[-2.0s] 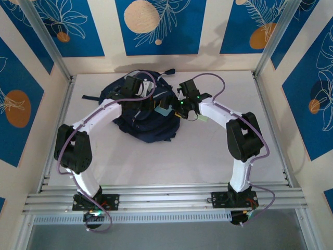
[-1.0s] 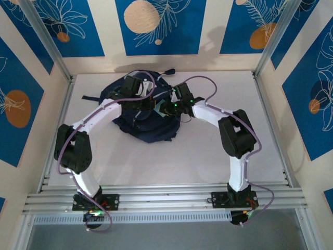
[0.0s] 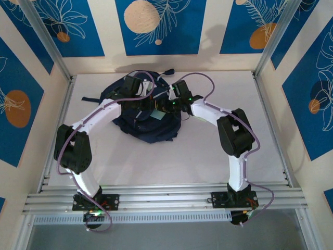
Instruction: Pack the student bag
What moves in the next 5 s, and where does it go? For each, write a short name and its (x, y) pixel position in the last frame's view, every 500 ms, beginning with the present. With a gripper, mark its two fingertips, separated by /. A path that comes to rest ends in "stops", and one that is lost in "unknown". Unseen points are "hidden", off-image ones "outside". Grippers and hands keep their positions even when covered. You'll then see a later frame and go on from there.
right gripper: (157, 106)/(163, 109) (172, 102)/(183, 107) (187, 110)/(200, 114) (182, 112)/(189, 116) (168, 114)/(173, 118) (159, 114)/(163, 117) (159, 114)/(163, 117) (188, 105)/(203, 110) (192, 106)/(209, 109) (189, 115)/(207, 119) (191, 119)/(204, 121)

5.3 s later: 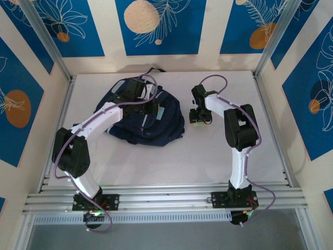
light green sticky note pad: (199, 120) (184, 118) (169, 115) (160, 116) (159, 116) (158, 115) (157, 114) hidden hidden hidden hidden
left gripper: (158, 105)/(158, 108) (158, 105)/(158, 108) (158, 104)/(158, 107) (158, 104)/(158, 107) (158, 104)/(158, 107) (158, 104)/(158, 107) (159, 104)/(159, 107) (161, 103)/(161, 106) (155, 108)/(148, 110) (143, 118)/(136, 121) (140, 121)/(136, 123)
right gripper: (192, 122)/(202, 122) (178, 118)/(188, 120) (163, 113)/(174, 118) (158, 113)/(168, 118) (158, 116)/(163, 119) (157, 115)/(162, 118) (158, 112)/(163, 115) (161, 119)/(166, 122) (156, 133)/(162, 135) (143, 144)/(151, 144) (148, 145)/(156, 145)

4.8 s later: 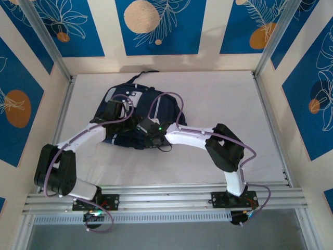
navy blue backpack: (140, 117) (142, 112) (145, 105) (143, 105) (142, 107) (140, 109) (139, 110) (140, 110) (151, 109) (151, 112) (150, 113)
left gripper: (142, 120)/(135, 123) (138, 118)/(137, 121) (141, 109)/(140, 111) (140, 111)/(139, 113) (139, 112)/(138, 115) (138, 114)/(137, 117) (138, 114)/(138, 117) (140, 116)/(139, 118) (142, 110)/(141, 113) (141, 109)/(135, 112) (139, 117)/(134, 120)
right gripper: (146, 146)/(155, 146) (151, 144)/(158, 144) (154, 144)/(158, 144) (156, 129)/(162, 130) (153, 130)/(159, 131) (149, 134)/(155, 135) (155, 134)/(158, 134) (162, 134)/(165, 134) (155, 137)/(158, 137) (146, 140)/(150, 140) (148, 142)/(152, 142)

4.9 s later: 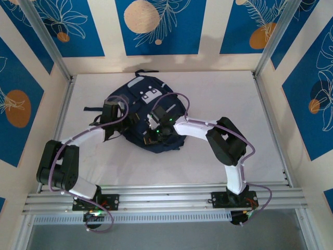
navy blue backpack: (149, 114) (152, 112) (153, 112) (156, 113) (158, 113) (157, 113) (158, 111) (162, 111) stops
left gripper: (138, 116)/(132, 120) (140, 118)/(139, 121) (140, 118)/(139, 121) (140, 108)/(139, 110) (136, 103)/(133, 106) (131, 122)/(123, 126) (129, 132)/(126, 135) (130, 132)/(129, 135) (131, 131)/(130, 134) (132, 131)/(131, 134) (133, 123)/(127, 125)
right gripper: (146, 142)/(150, 142) (157, 140)/(161, 140) (175, 127)/(179, 127) (162, 135)/(165, 135) (145, 139)/(148, 139) (138, 132)/(143, 132) (140, 135)/(143, 135) (150, 138)/(154, 138) (162, 136)/(166, 135) (175, 132)/(178, 131) (185, 124)/(191, 124)

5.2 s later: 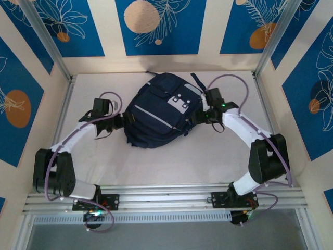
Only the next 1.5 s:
left gripper: (134, 117)/(124, 120) (119, 119)/(98, 118) (117, 125)/(90, 125) (118, 123)/(91, 123)
right gripper: (189, 120)/(196, 121) (209, 123)/(227, 127) (210, 119)/(234, 123) (209, 118)/(234, 123)

